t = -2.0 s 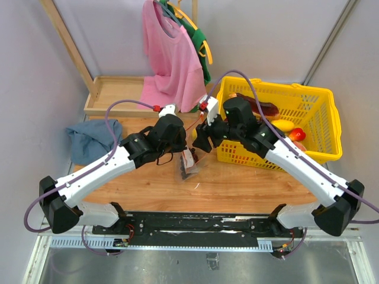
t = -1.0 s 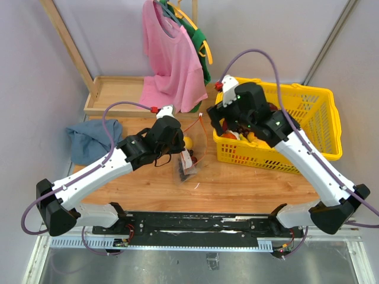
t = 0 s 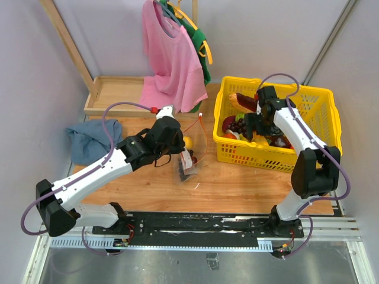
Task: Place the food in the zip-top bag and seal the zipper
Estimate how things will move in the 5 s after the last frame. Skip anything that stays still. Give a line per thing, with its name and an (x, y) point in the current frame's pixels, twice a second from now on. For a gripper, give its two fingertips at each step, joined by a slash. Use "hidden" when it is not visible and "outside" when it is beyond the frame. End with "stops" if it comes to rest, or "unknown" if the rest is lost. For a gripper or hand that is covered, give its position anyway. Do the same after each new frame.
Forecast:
yellow peach with green leaf: (262, 144) hidden hidden hidden hidden (205, 132) (194, 152) (188, 151) stops
robot's right gripper: (252, 140)/(273, 138) (252, 151)/(274, 151) (252, 154)/(269, 154) (251, 127)/(269, 126) (233, 120)/(251, 112) (198, 144)/(209, 128) (192, 149)/(204, 130) (198, 136)/(214, 117) (234, 124)/(256, 115) (237, 138)/(257, 135) (233, 152)/(253, 151)

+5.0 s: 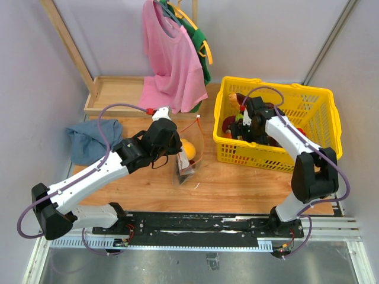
clear zip-top bag with orange zipper: (189, 150) (188, 150) (188, 150) (188, 150) (189, 151) (189, 153) (188, 155) stops
round orange: hidden hidden hidden (252, 137) (230, 131) (209, 126) (199, 141) (192, 155) (190, 162) (188, 167) (188, 168)
robot's right gripper: (234, 152)/(253, 150) (232, 158)/(250, 156) (238, 156)/(254, 155) (244, 138)/(261, 137) (239, 123)/(258, 118) (204, 134)/(218, 121) (187, 152)/(197, 138) (189, 167)/(196, 152) (189, 166)/(197, 146) (196, 139)/(209, 125) (198, 142)/(204, 136)

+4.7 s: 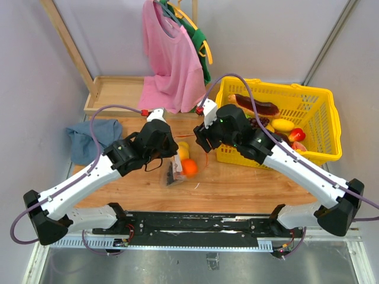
small yellow lemon: (183, 147) (187, 145) (190, 143) (182, 146) (176, 148) (175, 149) (174, 150) hidden hidden hidden hidden
round orange: (188, 167) (188, 168) (187, 170) (180, 172) (174, 175) stops
small orange pumpkin: hidden hidden hidden hidden hidden (229, 140) hidden hidden hidden (240, 134) (249, 122)
robot's right gripper: (197, 140)/(207, 130) (197, 143)/(200, 140) (195, 133)/(195, 132) (201, 129)/(201, 128) (204, 131)/(215, 121) (235, 122)/(252, 117) (226, 142)/(242, 141) (220, 144)/(237, 145) (222, 145)/(236, 146) (229, 134)/(244, 134) (238, 121)/(255, 119)

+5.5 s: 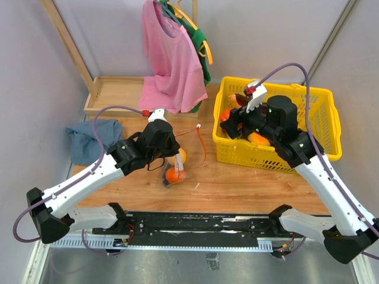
small orange pumpkin: (229, 117) (203, 133) (189, 148) (189, 161) stops
robot's right gripper: (222, 123)/(237, 115) (191, 146)/(200, 131) (184, 152)/(194, 134) (189, 146)/(201, 127) (225, 121)/(246, 109) (244, 129)/(266, 125) (240, 143)/(260, 141) (238, 146)/(256, 144) (238, 139)/(257, 137) (240, 140)/(257, 138) (239, 147)/(255, 145)

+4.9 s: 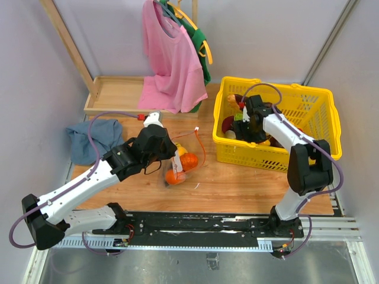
yellow banana: hidden hidden hidden (253, 137) (251, 129) (227, 123) (199, 139) (192, 148) (186, 146) (183, 150) (184, 152)
robot's right gripper: (239, 146)/(254, 144) (240, 153)/(255, 150) (244, 150)/(251, 149) (247, 135)/(254, 133) (246, 120)/(254, 118) (223, 117)/(230, 115) (189, 135)/(195, 131) (183, 144)/(189, 140) (180, 144)/(184, 137) (179, 150)/(183, 140) (183, 158)/(188, 137)

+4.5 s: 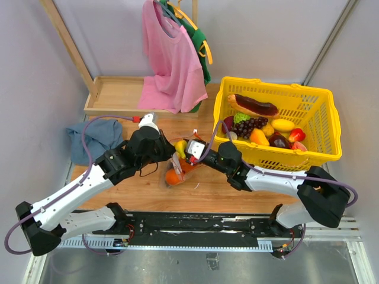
clear zip-top bag with orange zipper: (183, 160) (183, 160) (184, 161) (184, 161) (184, 160) (187, 157) stops
small yellow lemon: hidden hidden (176, 151) (177, 151) (178, 150) (185, 147) (192, 145) hidden hidden hidden (182, 143)
yellow peach with green leaf: (179, 156) (179, 157) (179, 157) (179, 157) (180, 156) (184, 153) (188, 150) (189, 151) (190, 153) stops
round orange: (174, 176) (173, 177) (172, 177) (172, 177) (173, 177) (181, 177) (188, 176) (190, 177) stops
small orange pumpkin: (188, 163) (188, 164) (188, 165) (189, 165) (190, 165) (192, 161) stops
robot's right gripper: (178, 148)/(182, 140) (182, 158)/(188, 137) (195, 149)/(204, 135) (201, 158)/(211, 152) (201, 152)/(201, 152) (197, 138)/(198, 138) (201, 138)/(201, 138) (200, 135)/(201, 135) (194, 136)/(195, 135) (189, 130)/(190, 129) (195, 139)/(208, 131)

